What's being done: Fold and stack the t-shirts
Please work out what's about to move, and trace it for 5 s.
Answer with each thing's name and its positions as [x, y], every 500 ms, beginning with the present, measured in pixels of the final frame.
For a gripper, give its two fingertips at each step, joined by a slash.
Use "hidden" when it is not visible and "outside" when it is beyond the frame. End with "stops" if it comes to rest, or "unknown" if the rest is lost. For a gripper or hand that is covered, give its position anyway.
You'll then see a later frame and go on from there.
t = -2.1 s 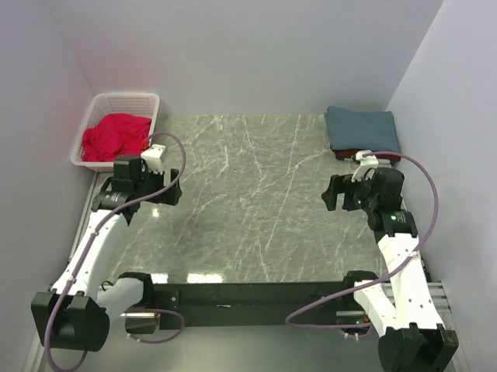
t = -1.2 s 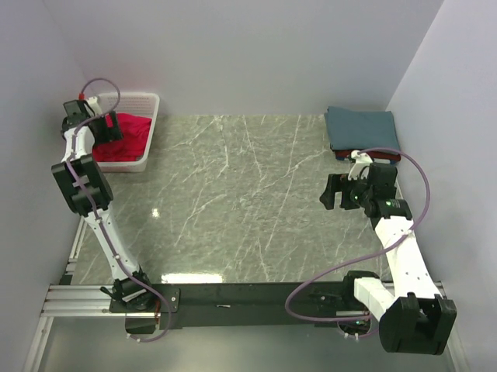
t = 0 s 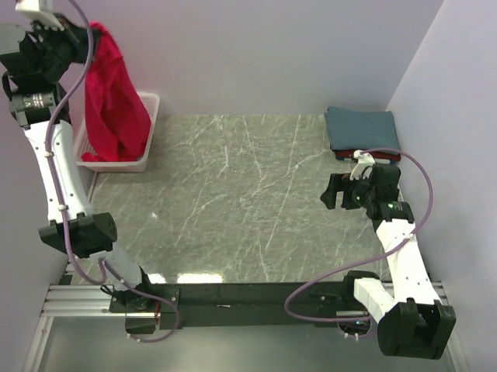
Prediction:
red t-shirt: [113, 107] [188, 115] [235, 199] [237, 205] [237, 205] [238, 205] [240, 201] [240, 202] [240, 203] [240, 204] [238, 207]
robot's left gripper: [99, 29]/[99, 29] outside [176, 127]/[194, 127] [181, 193]/[196, 208] [196, 205]/[207, 222] [203, 210]/[204, 210] [181, 180]/[185, 183] [231, 174]/[240, 188] [245, 169]/[254, 187] [229, 193]/[225, 218] [213, 216]/[208, 240]
robot's right gripper: [322, 197]/[344, 195] [322, 196]/[344, 194] [320, 197]/[341, 195] [298, 205]/[315, 200] [279, 201]/[293, 197] [280, 202]/[280, 202] [299, 179]/[299, 179] [299, 183]/[299, 183] [272, 183]/[272, 183] [239, 187]/[239, 187] [195, 196]/[200, 195]

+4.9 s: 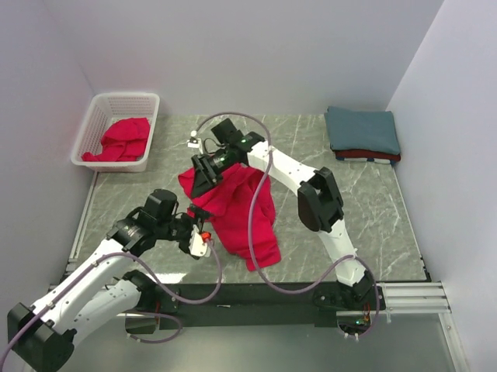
red t-shirt: [238, 208] [238, 206] [236, 205] [234, 204] [230, 197] [240, 165] [252, 107] [297, 136] [364, 176] [319, 183] [257, 176]
robot's left gripper: [214, 215]/[208, 240] [215, 208]/[216, 223] [219, 204]/[222, 211] [196, 174]/[196, 174] [172, 157]/[172, 157] [156, 115]/[156, 115] [144, 54]/[144, 54] [113, 82]/[113, 82] [178, 143]/[189, 158] [196, 174]/[206, 190] [178, 172]/[189, 185]
robot's right gripper: [192, 197]/[196, 196] [270, 190]/[273, 191] [269, 192]/[277, 193] [263, 184]/[272, 186] [264, 182]/[264, 182] [304, 111]/[304, 111] [341, 46]/[341, 46] [378, 64]/[378, 64] [371, 114]/[371, 114] [307, 68]/[307, 68] [306, 151]/[306, 151]

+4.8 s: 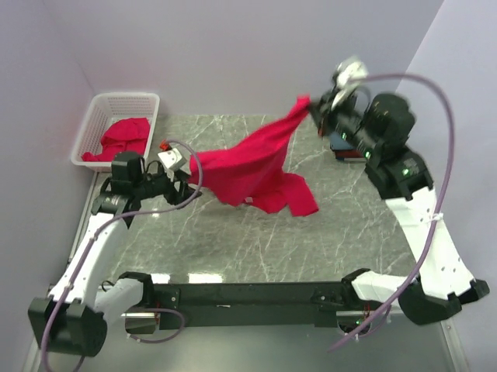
red t-shirt: [256, 170] [261, 188] [262, 192] [263, 192] [256, 171] [246, 128] [247, 144] [247, 116] [241, 72] [231, 101] [229, 129]
robot's left gripper: [190, 177]/[201, 192] [196, 179]/[204, 195] [196, 163]/[209, 176] [204, 171]/[212, 174] [175, 121]/[175, 121] [116, 62]/[116, 62] [95, 60]/[95, 60] [134, 35]/[134, 35] outside [156, 107]/[156, 107] [147, 113]/[147, 113]
robot's right gripper: [305, 103]/[305, 103] [318, 191]/[318, 191] [317, 191]/[317, 191] [320, 190]/[320, 190] [336, 158]/[336, 158] [366, 83]/[366, 83] [383, 95]/[383, 95] [334, 58]/[334, 58] [345, 12]/[345, 12] [313, 95]/[313, 95] [321, 102]/[321, 102]

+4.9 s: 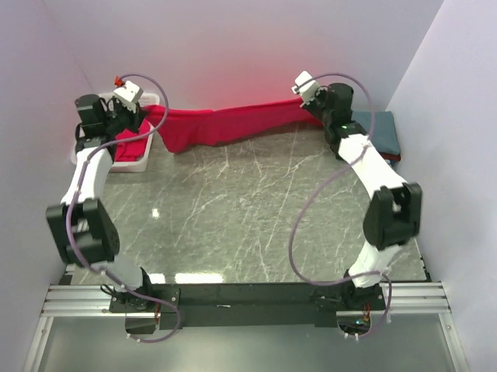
red t-shirt: [228, 125] [241, 156] [248, 174] [248, 174] [248, 174] [248, 174] [249, 174] [251, 176] [251, 176] [250, 179] [249, 181]
robot's left gripper: [148, 111]/[148, 111] [156, 198]/[159, 206] [157, 198]/[162, 210] [168, 205]/[175, 216] [168, 206]/[176, 218] [168, 205]/[176, 217] [168, 207]/[175, 218] [180, 214]/[185, 228] [191, 227]/[191, 227] [199, 252]/[191, 275] [182, 203]/[182, 204]
robot's right gripper: [318, 99]/[318, 99] [317, 196]/[320, 189] [315, 199]/[320, 187] [309, 199]/[317, 192] [299, 202]/[308, 196] [299, 203]/[300, 203] [329, 212]/[329, 212] [342, 235]/[349, 229] [339, 217]/[346, 212] [337, 216]/[345, 211] [337, 214]/[339, 212]

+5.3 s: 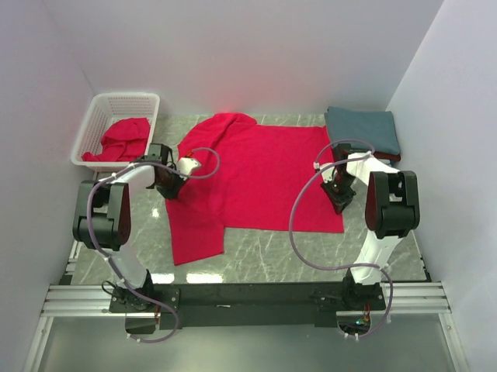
red t-shirt: [248, 182] [243, 188] [238, 197] stops
robot's left gripper: [176, 197]/[176, 197] [158, 219]/[158, 219] [160, 205]/[160, 205] [172, 151]/[172, 151] [200, 137]/[200, 137] [191, 138]/[191, 138] [181, 138]/[183, 138] [174, 129]/[187, 131] [173, 124]/[187, 127] [173, 127]/[188, 131] [175, 134]/[189, 137]
robot's right gripper: [337, 213]/[338, 212] [333, 219]/[335, 218] [328, 211]/[330, 210] [314, 173]/[315, 173] [303, 150]/[303, 150] [312, 153]/[312, 153] [320, 155]/[320, 155] [314, 149]/[323, 147] [310, 136]/[318, 135] [310, 139]/[322, 137] [308, 141]/[320, 140]

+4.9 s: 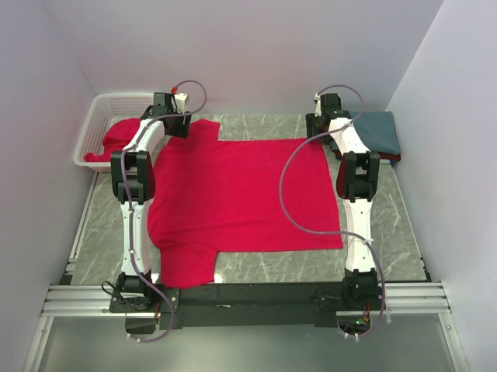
robot's left gripper: [175, 132]/[189, 135] [173, 135]/[187, 139] [171, 134]/[186, 137] [173, 130]/[187, 133] [176, 127]/[190, 129] [187, 126]/[187, 126] [182, 113]/[182, 113] [174, 116]/[174, 116] [171, 126]/[171, 126] [167, 137]/[167, 137] [164, 148]/[164, 148]
robot's right gripper: [309, 140]/[323, 139] [311, 141]/[316, 140] [313, 141]/[313, 141] [313, 140]/[313, 140] [313, 140]/[313, 140] [313, 140]/[313, 140] [316, 134]/[316, 134] [318, 130]/[318, 130] [317, 141]/[317, 141] [325, 136]/[325, 136] [323, 147]/[323, 147]

